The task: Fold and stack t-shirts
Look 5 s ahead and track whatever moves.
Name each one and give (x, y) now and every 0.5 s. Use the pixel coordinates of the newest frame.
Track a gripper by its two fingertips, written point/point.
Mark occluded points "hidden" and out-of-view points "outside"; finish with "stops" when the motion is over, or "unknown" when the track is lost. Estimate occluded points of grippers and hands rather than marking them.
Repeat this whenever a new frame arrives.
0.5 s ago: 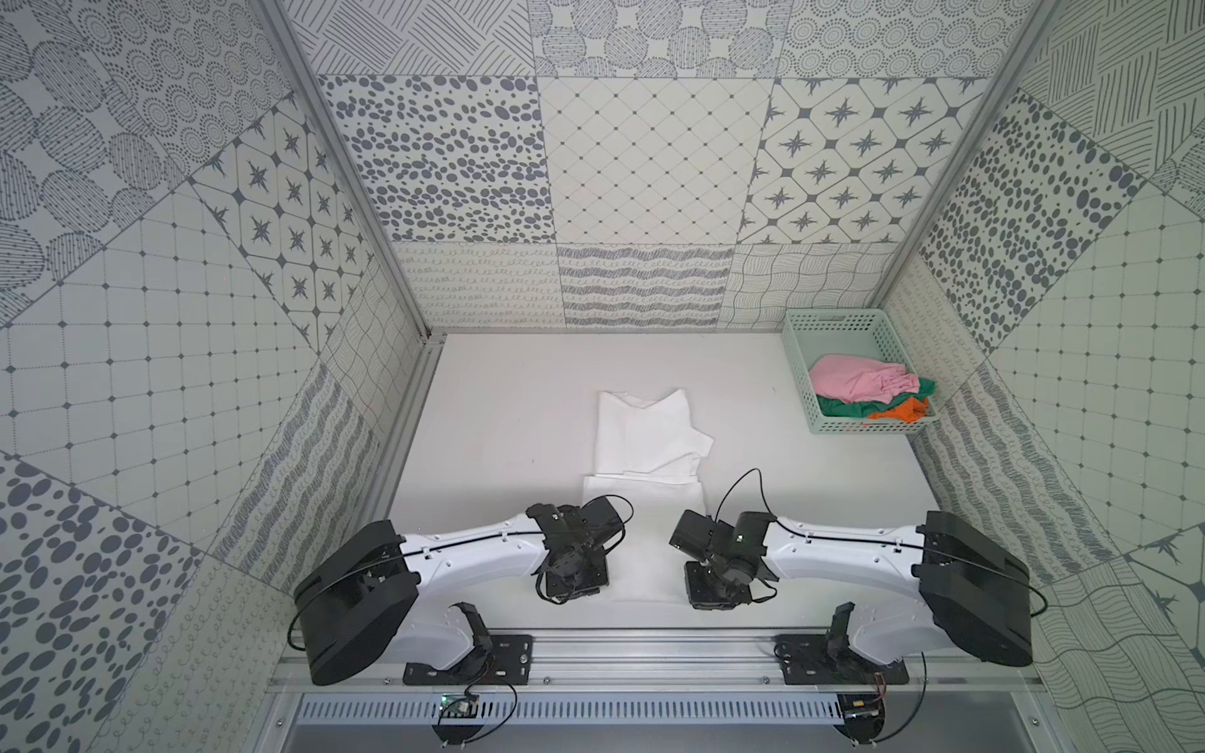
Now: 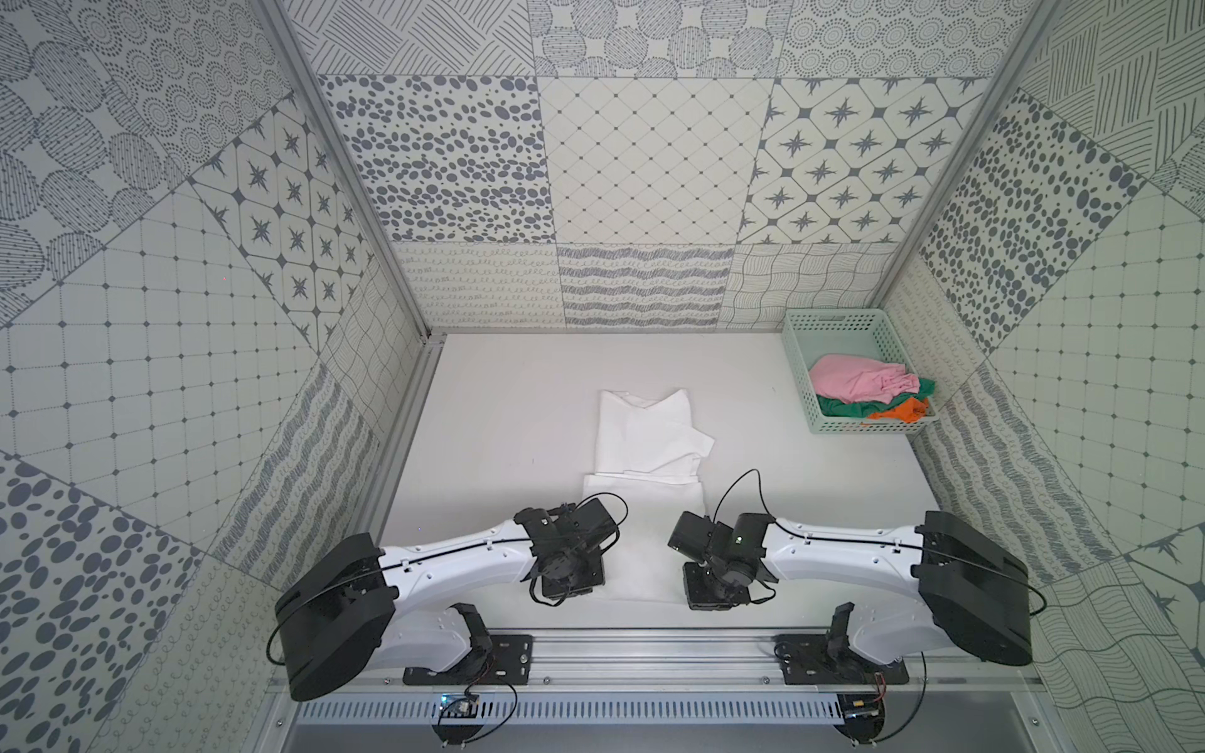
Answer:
white t-shirt: (644, 497) (644, 497) (644, 497) (645, 492) (646, 482) (646, 465) (646, 448) (650, 439) (652, 436) (655, 421) (657, 415)
robot's left gripper: (588, 584)/(588, 584) (586, 585)/(587, 584) (587, 585)/(587, 585) (596, 571)/(597, 571) (598, 554)/(598, 554) (606, 512)/(606, 511) (594, 486)/(595, 486) (597, 453)/(597, 453) (604, 419)/(604, 419) (614, 389)/(614, 389) (607, 383)/(607, 383)
robot's right gripper: (698, 605)/(701, 605) (694, 602)/(707, 602) (700, 600)/(701, 600) (705, 589)/(706, 589) (697, 550)/(697, 550) (695, 502)/(696, 501) (702, 460)/(702, 460) (710, 426)/(710, 426) (695, 393)/(695, 393) (684, 371)/(685, 371) (679, 361)/(680, 361)

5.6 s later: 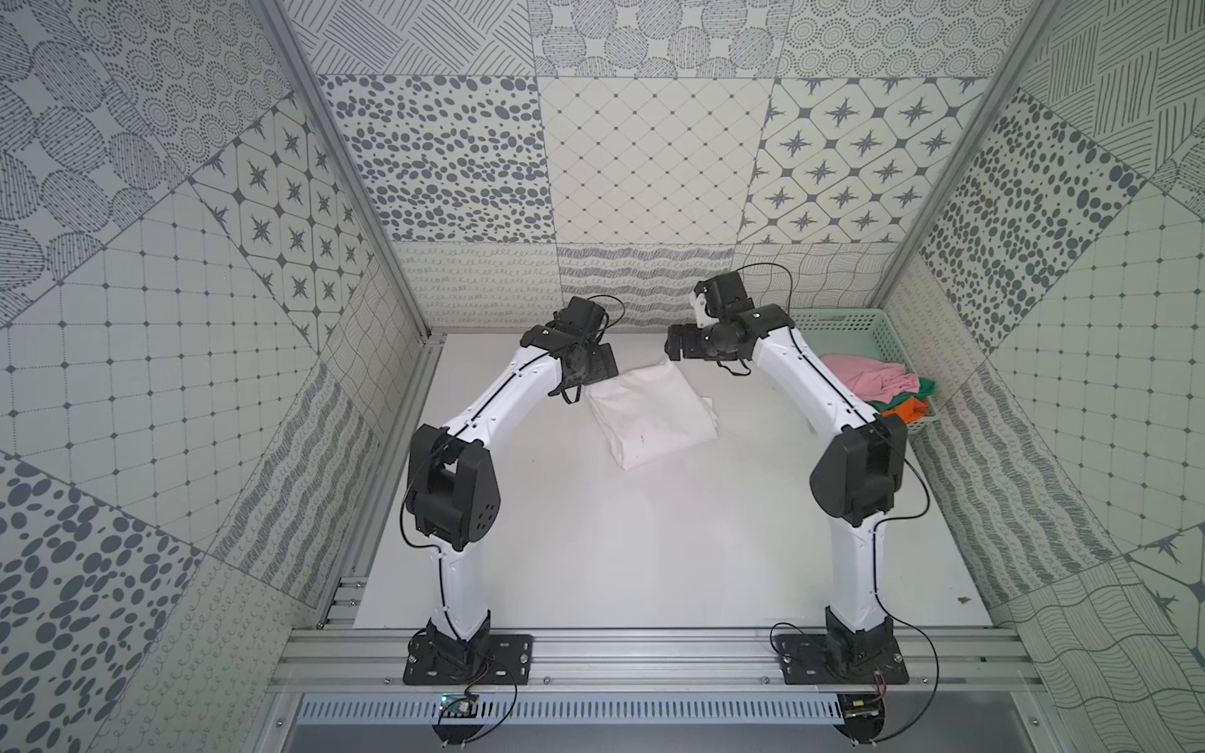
white t-shirt: (653, 412) (655, 412) (657, 412) (662, 409) (666, 406) (649, 400) (575, 389) (513, 394) (491, 374) (484, 356) (484, 358)
robot's left gripper: (565, 382)/(608, 368) (578, 452)/(615, 427) (604, 439)/(634, 411) (616, 428)/(636, 407) (631, 421)/(632, 420) (623, 410)/(624, 408) (529, 413)/(530, 411) (465, 430)/(466, 427) (461, 397)/(461, 395) (462, 386)/(463, 360) (477, 382)/(489, 348)
robot's right gripper: (664, 349)/(703, 349) (701, 399)/(740, 406) (709, 425)/(749, 436) (715, 430)/(758, 443) (733, 428)/(781, 438) (731, 435)/(779, 443) (735, 446)/(784, 453) (735, 456)/(784, 463) (732, 467)/(782, 476) (720, 477)/(770, 485) (708, 470)/(758, 474)

